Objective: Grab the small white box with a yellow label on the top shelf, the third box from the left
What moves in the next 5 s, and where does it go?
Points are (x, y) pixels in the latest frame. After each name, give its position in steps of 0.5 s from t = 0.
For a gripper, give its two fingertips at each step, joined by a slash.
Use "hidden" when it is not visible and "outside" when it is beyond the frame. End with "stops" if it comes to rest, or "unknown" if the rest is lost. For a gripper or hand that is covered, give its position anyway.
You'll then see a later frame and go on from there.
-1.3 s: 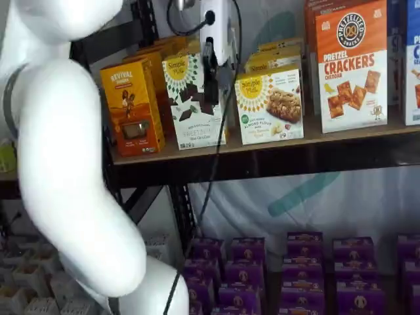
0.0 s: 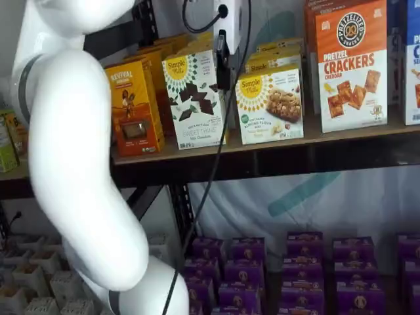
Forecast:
white and yellow almond flour bar box: (270, 104) (270, 104) (270, 104) (270, 104) (270, 104) (269, 105) (269, 105) (266, 106) (259, 108) (245, 114) (232, 127)
gripper: (225, 88)/(233, 68) (238, 95)/(245, 74) (244, 102)/(250, 82) (248, 101)/(254, 85) (249, 99)/(254, 86) (249, 99)/(253, 87) (250, 98)/(253, 89) (249, 98)/(252, 91) (241, 99)/(244, 92) (225, 102)/(229, 96) (211, 115)/(216, 109)

